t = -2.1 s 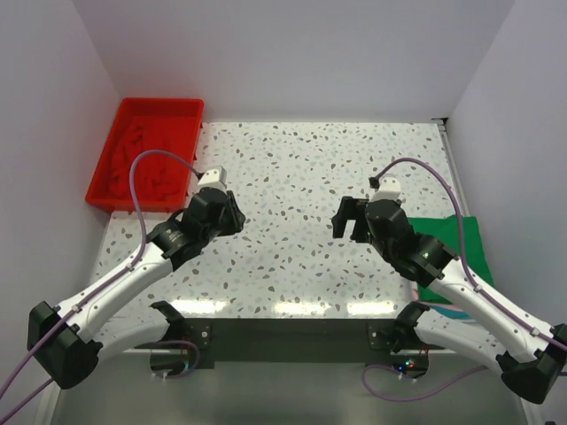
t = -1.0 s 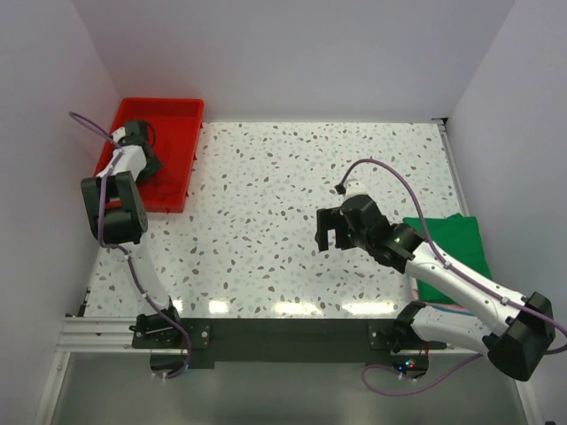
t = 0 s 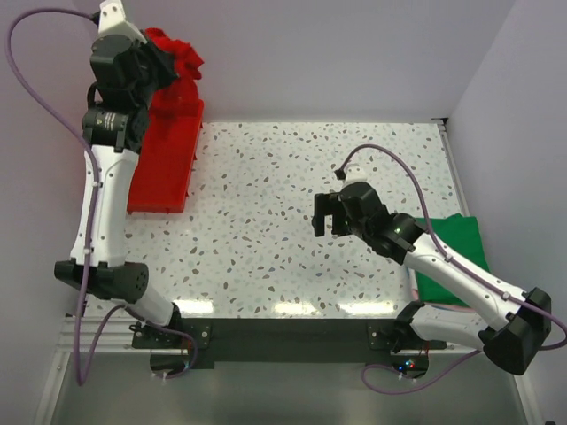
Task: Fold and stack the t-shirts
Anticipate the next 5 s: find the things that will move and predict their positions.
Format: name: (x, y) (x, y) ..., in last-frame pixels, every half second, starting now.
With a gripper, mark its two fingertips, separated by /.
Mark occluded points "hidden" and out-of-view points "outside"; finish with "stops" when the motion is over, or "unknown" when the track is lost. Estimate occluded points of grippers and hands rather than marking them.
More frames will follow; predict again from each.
red t-shirt: (168, 80) (289, 170) (300, 197) (300, 197) (302, 193) (307, 191) (314, 191) (310, 193) (303, 194) stops
robot's left gripper: (168, 56)/(169, 56) (250, 185)/(267, 184) (252, 216)/(262, 214) (254, 235)/(268, 234) (258, 225)/(258, 225) (214, 186)/(214, 186) (198, 185)/(198, 185) (212, 237)/(213, 236) stops
robot's right gripper: (314, 221)/(344, 216) (323, 216)/(355, 213) (320, 228)/(350, 226) (313, 253)/(334, 252) (322, 255)/(322, 255) (380, 220)/(380, 220) (418, 177)/(418, 177) (395, 180)/(408, 187) (379, 211)/(389, 215) (378, 207)/(384, 210) (378, 207)/(378, 207)

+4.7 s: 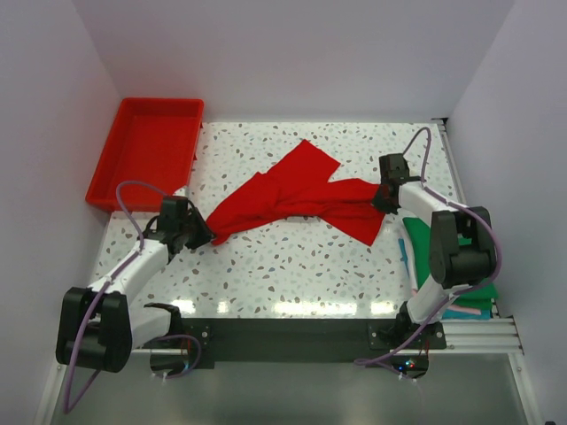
red t-shirt: (303, 194) (307, 200) (309, 207) (310, 210) (310, 210) (310, 210) (310, 210) (310, 210) (305, 206) (297, 198) (294, 190)
robot's left gripper: (213, 236)/(214, 236) (211, 234)/(214, 232) (207, 191)/(222, 185) (265, 197)/(281, 200) (265, 196)/(278, 200) (268, 199)/(279, 202) (270, 199)/(275, 201) (269, 202)/(273, 203) (253, 179)/(253, 179) (193, 155)/(193, 155) (206, 155)/(206, 155)
robot's right gripper: (380, 209)/(380, 209) (376, 221)/(376, 221) (360, 282)/(360, 282) (360, 282)/(360, 282) (360, 280)/(360, 280) (359, 279)/(359, 279) (360, 274)/(360, 274) (360, 273)/(360, 273) (365, 256)/(365, 256) (403, 200)/(403, 200) (391, 179)/(391, 179)

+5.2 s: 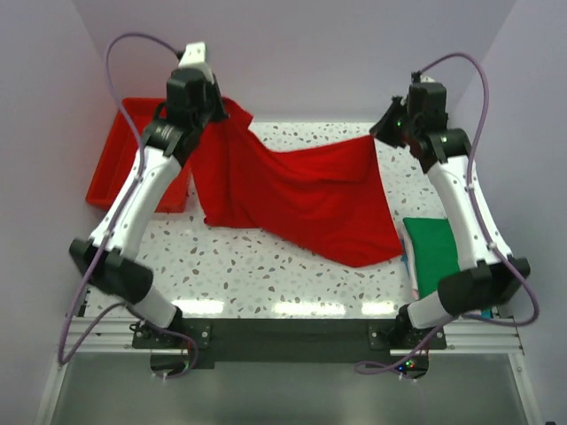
red t-shirt: (294, 187) (281, 89) (294, 186) (295, 196) (295, 196) (295, 196) (295, 196) (292, 198) (284, 203) stops
robot's left gripper: (220, 99)/(220, 99) (182, 24)/(182, 24) (228, 242)/(233, 240) (219, 218)/(230, 213) (226, 207)/(238, 205) (229, 209)/(240, 208) (232, 212)/(232, 212) (210, 228)/(210, 228) (203, 271)/(213, 262) (189, 256)/(198, 248) (187, 259)/(192, 255)
robot's right gripper: (374, 129)/(374, 129) (406, 71)/(406, 71) (372, 205)/(379, 210) (373, 225)/(388, 234) (369, 242)/(381, 249) (368, 242)/(380, 249) (368, 244)/(379, 250) (365, 250)/(379, 258) (366, 259)/(381, 267) stops

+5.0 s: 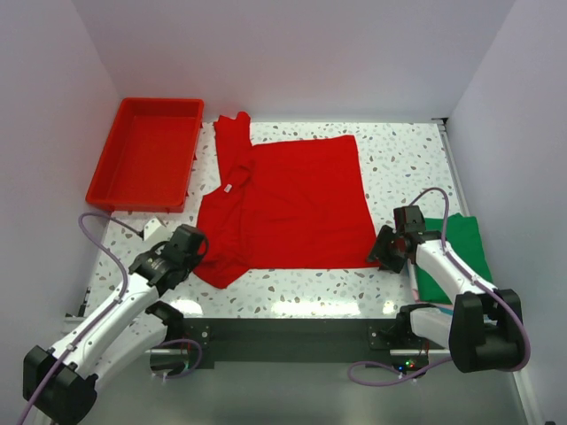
red t-shirt: (283, 204) (283, 204) (283, 204) (283, 204) (284, 203) (284, 202) (286, 201) (286, 202) (285, 202) (285, 200) (285, 191)
robot's left gripper: (187, 260)/(192, 255) (180, 270)/(191, 255) (177, 268)/(185, 257) (187, 257)/(187, 257) (188, 250)/(188, 250) (189, 243)/(189, 243) (198, 230)/(198, 230) (201, 233)/(201, 233) (194, 236)/(194, 236) (194, 246)/(194, 246) (204, 202)/(204, 202)
robot's right gripper: (367, 260)/(379, 267) (367, 260)/(378, 266) (366, 260)/(378, 266) (366, 260)/(376, 265) (371, 263)/(372, 264) (376, 259)/(376, 259) (378, 247)/(383, 250) (376, 262)/(386, 268) (379, 260)/(379, 260) (387, 254)/(387, 254) (385, 220)/(385, 220)

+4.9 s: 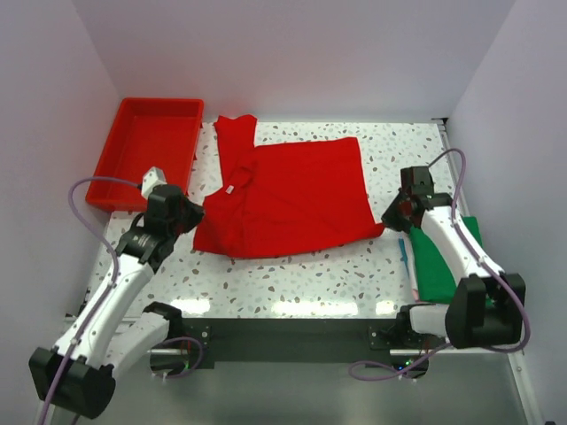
red t-shirt: (285, 192) (284, 187) (275, 166) (268, 195) (288, 203) (295, 124) (284, 122) (280, 166) (280, 191) (280, 186) (280, 182)
robot's left gripper: (201, 208)/(201, 208) (202, 177)/(202, 177) (162, 159)/(162, 159) (60, 150)/(60, 150) (160, 70)/(160, 70) outside (152, 20)/(152, 20) (182, 176)/(182, 176) (188, 224)/(188, 224) (205, 183)/(205, 183) (224, 162)/(224, 162)
robot's right gripper: (386, 224)/(386, 224) (381, 209)/(381, 209) (397, 166)/(397, 166) (468, 117)/(468, 117) (417, 90)/(417, 90) (394, 42)/(394, 42) (399, 71)/(399, 71) (379, 210)/(379, 210) (383, 243)/(383, 243) (380, 218)/(380, 218) (382, 215)/(382, 215)

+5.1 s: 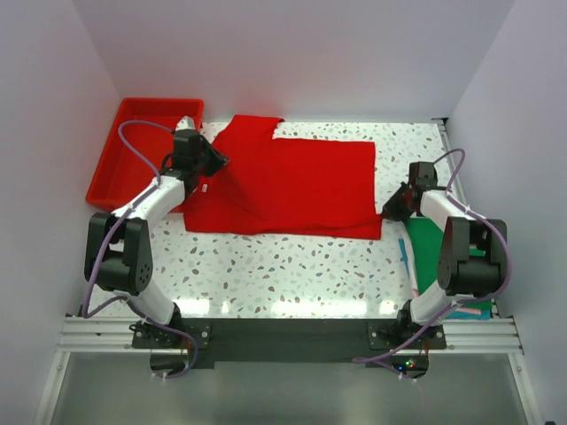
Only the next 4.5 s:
robot's left gripper: (226, 159)/(226, 159) (218, 148)/(218, 148) (210, 147)/(210, 147) (217, 147)/(218, 146) (204, 169)/(217, 159) (188, 225)/(197, 217) (180, 230)/(191, 220) (183, 229)/(193, 219) (188, 226)/(191, 223) (185, 221)/(185, 221)
robot's right gripper: (383, 215)/(383, 215) (383, 201)/(383, 201) (381, 197)/(381, 197) (374, 188)/(387, 200) (367, 207)/(380, 217) (368, 228)/(381, 238) (370, 227)/(382, 237) (369, 227)/(380, 235) (374, 229)/(375, 230) (388, 225)/(388, 225)

